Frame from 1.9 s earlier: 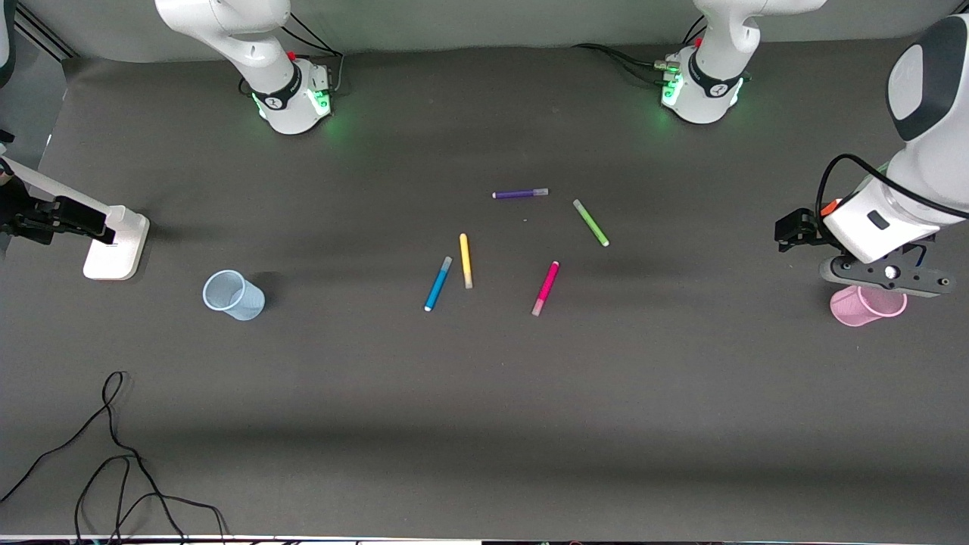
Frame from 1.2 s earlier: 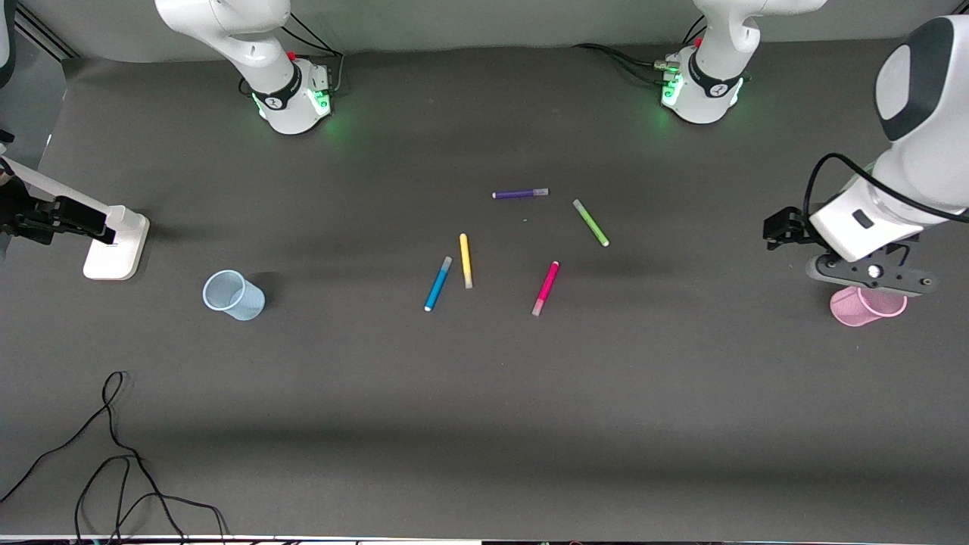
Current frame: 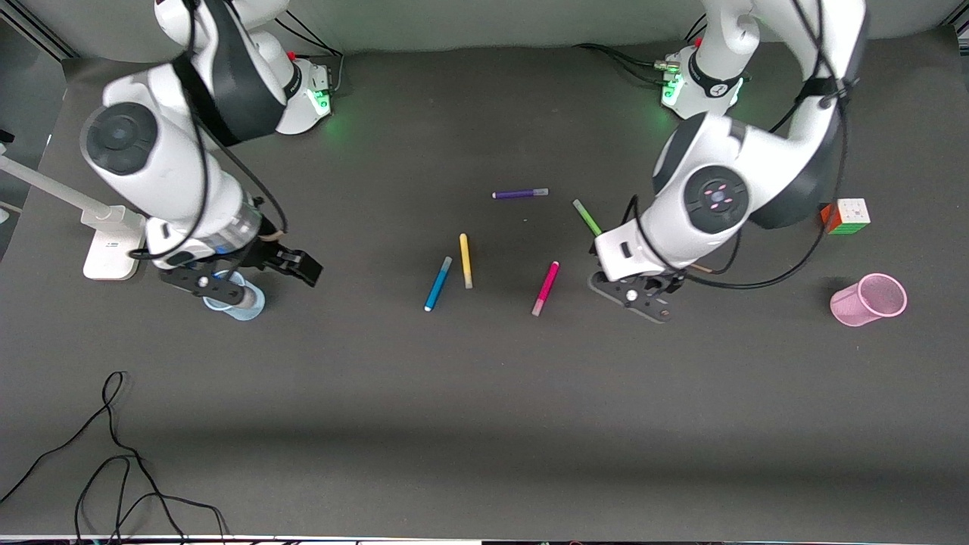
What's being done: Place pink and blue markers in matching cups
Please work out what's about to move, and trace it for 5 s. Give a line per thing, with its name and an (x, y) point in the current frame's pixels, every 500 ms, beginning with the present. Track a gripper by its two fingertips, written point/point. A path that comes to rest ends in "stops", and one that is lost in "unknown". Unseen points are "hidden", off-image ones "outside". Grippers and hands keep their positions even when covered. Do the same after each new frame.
blue marker: (438, 283) (438, 283) (438, 283) (438, 283) (438, 283) (438, 283) (436, 283) (434, 283) (431, 283) (372, 271) (282, 261)
pink marker: (545, 288) (545, 288) (545, 288) (545, 288) (545, 288) (546, 291) (591, 278) (664, 255) (736, 232) (803, 257) (849, 277)
robot's left gripper: (602, 262)/(644, 283) (569, 276)/(604, 292) (543, 274)/(570, 285) (541, 282)/(561, 290) (539, 283)/(559, 290) (542, 286)/(549, 288) (554, 288)/(561, 291) (629, 260)/(638, 262) (727, 216)/(737, 217) (806, 243)/(817, 247) (856, 266)/(865, 272)
robot's right gripper: (268, 267)/(315, 282) (345, 262)/(386, 283) (401, 252)/(441, 273) (407, 266)/(442, 285) (411, 277)/(444, 295) (412, 280)/(444, 298) (419, 284)/(442, 297) (429, 291)/(435, 294) (422, 289)/(428, 293) (370, 279)/(377, 283) (256, 267)/(263, 270)

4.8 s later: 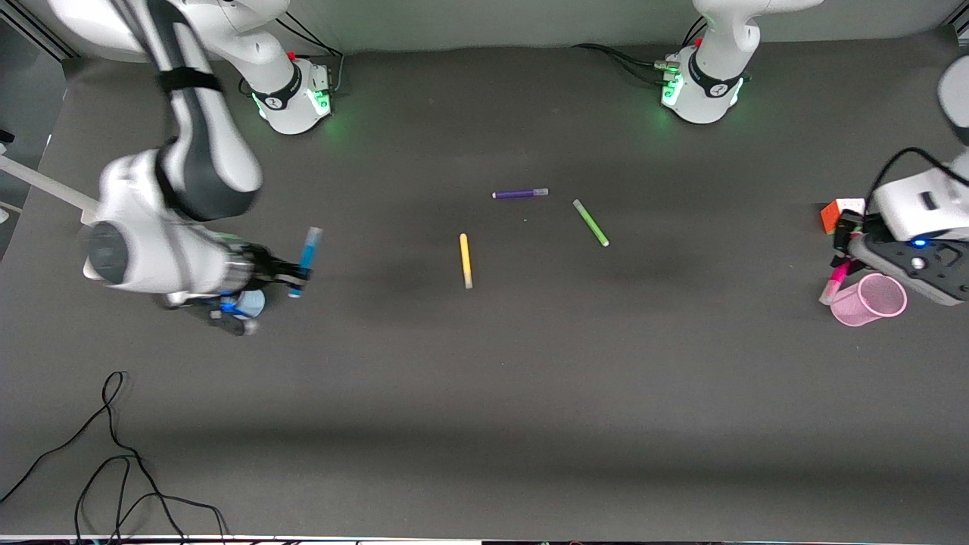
blue marker: (304, 262) (231, 259) (190, 260) (215, 267) (222, 272) (226, 282) (230, 291) stops
pink marker: (839, 276) (873, 279) (893, 285) (882, 293) (874, 296) (865, 298) (855, 301) stops
robot's left gripper: (837, 263)/(847, 269) (888, 265)/(895, 274) (886, 279)/(891, 287) (889, 290)/(894, 298) (885, 290)/(889, 298) (883, 288)/(891, 305) (886, 277)/(908, 319) (929, 273)/(959, 318) (921, 257)/(967, 298) (900, 243)/(957, 279) (836, 223)/(898, 245)
robot's right gripper: (296, 270)/(303, 274) (189, 258)/(196, 260) (195, 271)/(200, 273) (218, 274)/(224, 276) (221, 273)/(230, 277) (202, 276)/(231, 287) (141, 274)/(183, 286) (84, 266)/(135, 275) (76, 261)/(127, 268) (73, 241)/(121, 248) (63, 234)/(114, 241)

